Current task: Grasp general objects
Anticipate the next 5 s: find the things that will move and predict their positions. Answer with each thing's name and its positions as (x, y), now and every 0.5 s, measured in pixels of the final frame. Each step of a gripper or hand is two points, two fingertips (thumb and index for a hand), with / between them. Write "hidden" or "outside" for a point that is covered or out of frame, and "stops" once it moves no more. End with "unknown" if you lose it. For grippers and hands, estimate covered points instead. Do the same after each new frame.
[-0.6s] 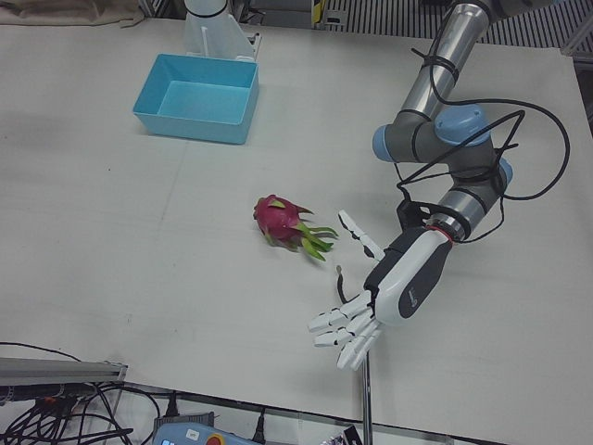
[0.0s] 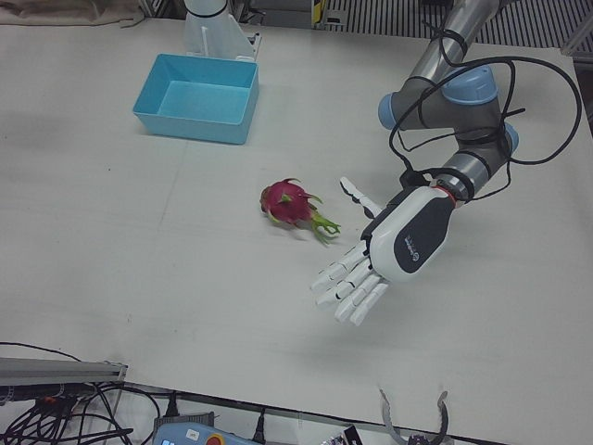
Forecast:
pink dragon fruit: (293, 206) (299, 195) (306, 185) (304, 187) (303, 187) (302, 187) (302, 187) (302, 187) (302, 187) (302, 187) (298, 183)
white five-fingered robot hand: (343, 179)/(312, 287) (356, 164)/(328, 259) (369, 149)/(343, 232) (392, 141)/(373, 221) (379, 148)/(355, 220) (364, 155)/(335, 220) (346, 158)/(313, 219) (330, 157)/(299, 215) (323, 159)/(299, 211) (317, 160)/(300, 206) (314, 159)/(302, 199)
grey claw gripper: (380, 388)/(445, 393) (379, 396)/(448, 400) (378, 403)/(450, 408) stops

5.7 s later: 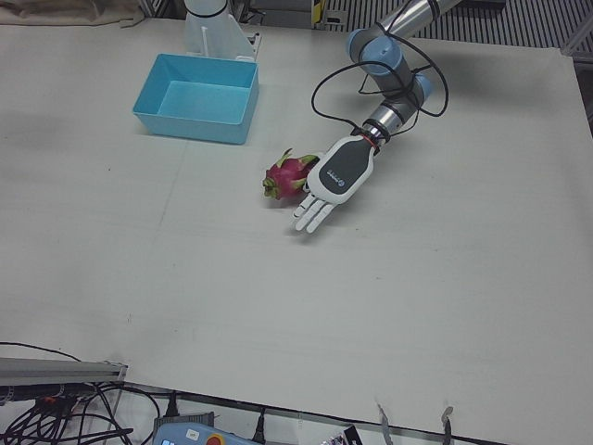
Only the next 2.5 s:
pink dragon fruit: (293, 176) (252, 142) (210, 107) (184, 79) (182, 62) (180, 47)
white five-fingered robot hand: (312, 157)/(305, 189) (272, 124)/(261, 157) (231, 92)/(216, 125) (204, 65)/(187, 98) (201, 46)/(182, 78) (198, 31)/(179, 61)

